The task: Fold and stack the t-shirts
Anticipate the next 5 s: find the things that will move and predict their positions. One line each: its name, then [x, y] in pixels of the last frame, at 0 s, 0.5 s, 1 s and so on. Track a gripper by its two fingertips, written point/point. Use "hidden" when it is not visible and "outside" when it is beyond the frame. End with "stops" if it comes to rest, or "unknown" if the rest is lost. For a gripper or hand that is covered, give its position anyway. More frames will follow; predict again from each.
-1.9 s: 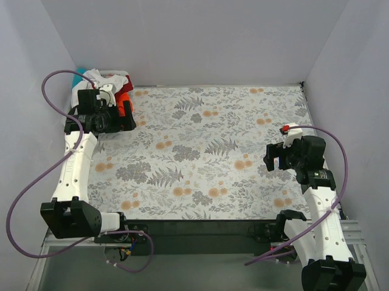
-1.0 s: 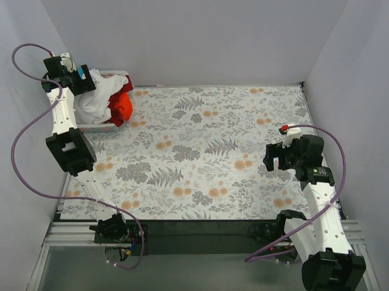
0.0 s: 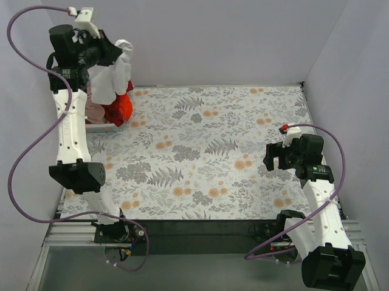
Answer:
white t-shirt: [111, 74] [194, 108] [216, 147] [223, 158] [224, 158] [226, 152] [224, 140] [220, 137] stops
robot's left gripper: [120, 50]/[121, 50] [149, 72]/[165, 74] [166, 137]/[178, 143] [181, 180]/[189, 191] [185, 182]/[190, 189] [173, 152]/[174, 153] [152, 114]/[153, 114] [144, 107]/[145, 107] [146, 109]/[147, 109] [147, 110]/[148, 111] [151, 114]/[152, 114]
robot's right gripper: [265, 159]/[284, 155] [267, 156]/[286, 150] [266, 160]/[283, 152] [268, 163]/[280, 158] [271, 166]/[275, 165] [284, 145]/[284, 145] [306, 111]/[306, 111] [308, 105]/[308, 105] [299, 115]/[299, 115] [303, 114]/[303, 114] [289, 118]/[289, 118]

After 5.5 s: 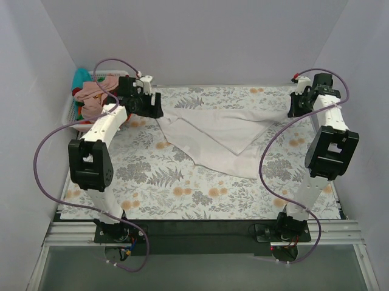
white t-shirt: [220, 136] [220, 137] [217, 154] [204, 172] [204, 172] [204, 172] [204, 172] [204, 172] [202, 172] [199, 169] [202, 164]
robot's left gripper: [151, 113]/[165, 116] [198, 158]/[206, 169] [181, 173]/[182, 174] [151, 180]/[154, 186] [157, 179]/[161, 182] [159, 181]/[163, 183] [158, 179]/[163, 181] [158, 180]/[162, 181] [152, 153]/[157, 155] [144, 113]/[151, 114] [144, 117]/[149, 117]
robot's right gripper: [289, 116]/[289, 116] [289, 128]/[289, 128] [294, 133]/[294, 133] [284, 158]/[294, 152] [216, 177]/[217, 171] [196, 201]/[196, 193] [195, 201]/[195, 193] [197, 192]/[197, 192] [210, 169]/[210, 169] [235, 140]/[235, 140] [247, 127]/[247, 127]

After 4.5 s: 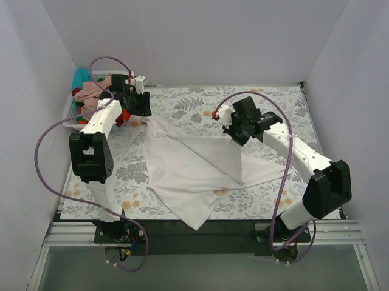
white t-shirt: [199, 169] [202, 164] [204, 161] [205, 159] [205, 159] [206, 158] [207, 158] [207, 158] [207, 158] [204, 135] [201, 98]
robot's left gripper: [144, 113]/[151, 114] [144, 117]/[149, 117] [145, 122]/[151, 121] [149, 114]/[157, 114] [152, 121]/[157, 120] [153, 118]/[156, 118] [151, 115]/[156, 115] [153, 117]/[157, 117] [154, 119]/[156, 119] [144, 89]/[145, 90] [118, 65]/[120, 65]
robot's right gripper: [235, 140]/[235, 140] [247, 127]/[247, 127] [255, 116]/[255, 116] [257, 104]/[257, 104] [258, 107]/[258, 107] [258, 106]/[258, 106] [259, 104]/[259, 104] [259, 104]/[259, 104] [260, 104]/[260, 104] [269, 85]/[269, 85] [298, 58]/[298, 58]

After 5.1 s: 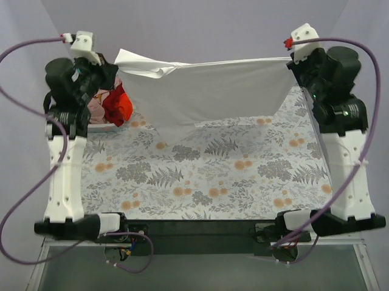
white t-shirt: [201, 93] [204, 109] [197, 150] [196, 144] [196, 144] [196, 145] [199, 150] [199, 153] [201, 156] stops
robot's left gripper: [115, 65]/[116, 65] [79, 61]/[81, 61] [129, 82]/[130, 82] [142, 98]/[153, 96] [140, 115]/[151, 118] [142, 171]/[150, 174] [148, 175]/[154, 180] [154, 151]/[161, 154] [145, 172]/[152, 175] [155, 110]/[166, 114] [156, 103]/[164, 103]
robot's right gripper: [302, 58]/[302, 58] [335, 55]/[335, 55] [273, 89]/[273, 89] [254, 95]/[268, 85] [253, 140]/[261, 132] [257, 168]/[259, 165] [263, 171]/[266, 165] [249, 143]/[251, 140] [248, 153]/[250, 150] [249, 115]/[255, 110] [257, 116]/[263, 114]

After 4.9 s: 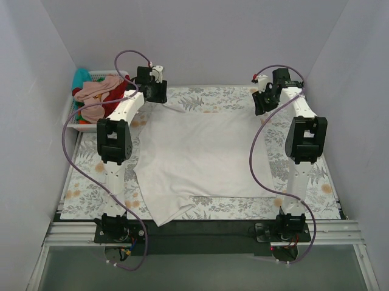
robot's left gripper: [159, 99]/[166, 100] [152, 97]/[160, 97] [156, 103]/[163, 103] [157, 98]/[164, 97] [159, 99]/[165, 99] [160, 99]/[165, 98] [161, 97]/[165, 97] [162, 96]/[163, 96] [160, 97]/[161, 97] [155, 100]/[156, 100] [150, 117]/[151, 117]

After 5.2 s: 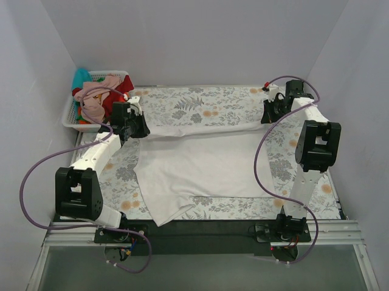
white t-shirt: [199, 166] [199, 167] [199, 168] [199, 168] [200, 167] [200, 159] [199, 142] stops
robot's left gripper: [149, 131]/[150, 131] [146, 144]/[147, 144] [144, 147]/[145, 147] [142, 150]/[150, 151] [150, 137]/[154, 138] [152, 132]/[156, 132] [149, 122]/[159, 124] [156, 174]/[162, 182] [157, 183]/[160, 191] [158, 187]/[160, 196] [157, 191]/[157, 192]
robot's right gripper: [262, 122]/[262, 122] [261, 135]/[261, 135] [262, 138]/[262, 138] [257, 144]/[267, 139] [253, 131]/[257, 129] [254, 128]/[260, 126] [256, 115]/[269, 108] [259, 169]/[264, 161] [264, 170]/[266, 165] [266, 166]/[266, 166] [266, 166]/[266, 166]

